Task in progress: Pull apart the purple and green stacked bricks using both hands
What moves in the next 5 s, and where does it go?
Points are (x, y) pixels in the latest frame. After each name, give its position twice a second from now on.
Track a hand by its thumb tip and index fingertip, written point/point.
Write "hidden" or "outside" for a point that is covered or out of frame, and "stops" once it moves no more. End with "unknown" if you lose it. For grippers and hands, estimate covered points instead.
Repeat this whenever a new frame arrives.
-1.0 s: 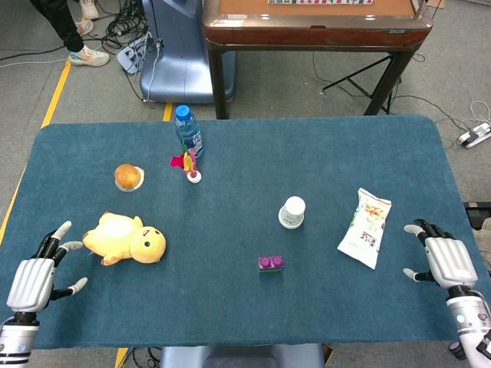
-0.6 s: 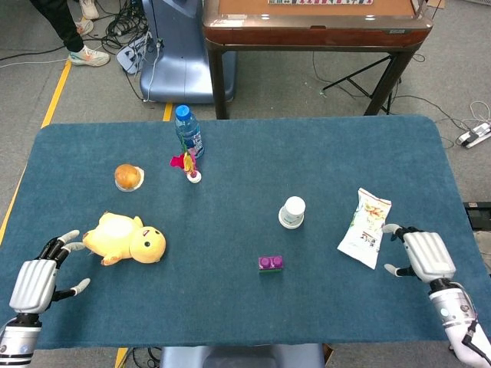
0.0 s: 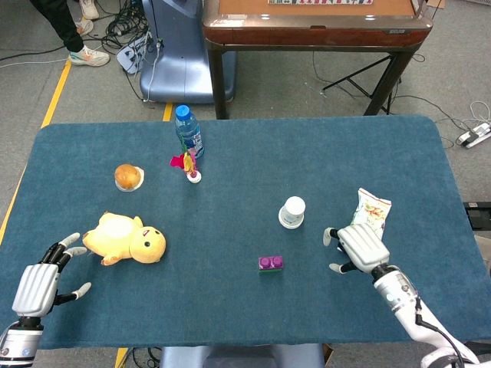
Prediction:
purple brick: (270, 263) (270, 263) (270, 263) (270, 263) (270, 263) (270, 262) (270, 259) (270, 249) (265, 232) (252, 217) (237, 210)
green brick: (270, 267) (270, 267) (270, 267) (270, 267) (270, 267) (270, 266) (270, 264) (270, 252) (265, 233) (251, 219) (236, 214)
left robot hand: (90, 284)/(78, 235) (92, 286)/(81, 237) (93, 287)/(83, 238) (93, 289)/(83, 240) (94, 290)/(84, 241) (94, 291)/(85, 242) (96, 290)/(86, 242) (110, 278)/(102, 232) (141, 255)/(137, 215) (177, 239)/(176, 199) (203, 234)/(202, 191)
right robot hand: (331, 266)/(326, 244) (307, 267)/(302, 245) (291, 270)/(286, 248) (283, 270)/(280, 249) (278, 272)/(276, 251) (276, 271)/(275, 253) (275, 268)/(275, 251) (275, 258)/(275, 241) (271, 241)/(271, 222) (257, 227)/(258, 207) (243, 221)/(243, 200)

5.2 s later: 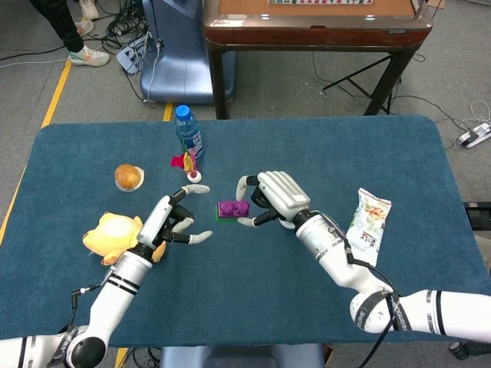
purple brick: (232, 209) (226, 212) (226, 215) (226, 218) (227, 220) (235, 217) (253, 215) (262, 187) (272, 142) stops
green brick: (231, 213) (222, 218) (222, 220) (221, 223) (221, 224) (220, 227) (222, 233) (246, 219) (273, 199) stops
left robot hand: (211, 233)/(209, 189) (219, 231)/(216, 192) (219, 230)/(214, 205) (221, 232)/(212, 212) (222, 234)/(212, 215) (221, 237)/(211, 219) (221, 242)/(214, 221) (208, 237)/(203, 203) (164, 238)/(156, 193) (97, 248)/(91, 205) (61, 274)/(54, 231)
right robot hand: (239, 220)/(239, 199) (232, 223)/(232, 202) (231, 225)/(231, 205) (231, 227)/(231, 208) (233, 228)/(231, 209) (240, 226)/(239, 207) (261, 221)/(258, 199) (279, 223)/(271, 191) (320, 226)/(312, 191) (378, 235)/(374, 203) (420, 256)/(420, 223)

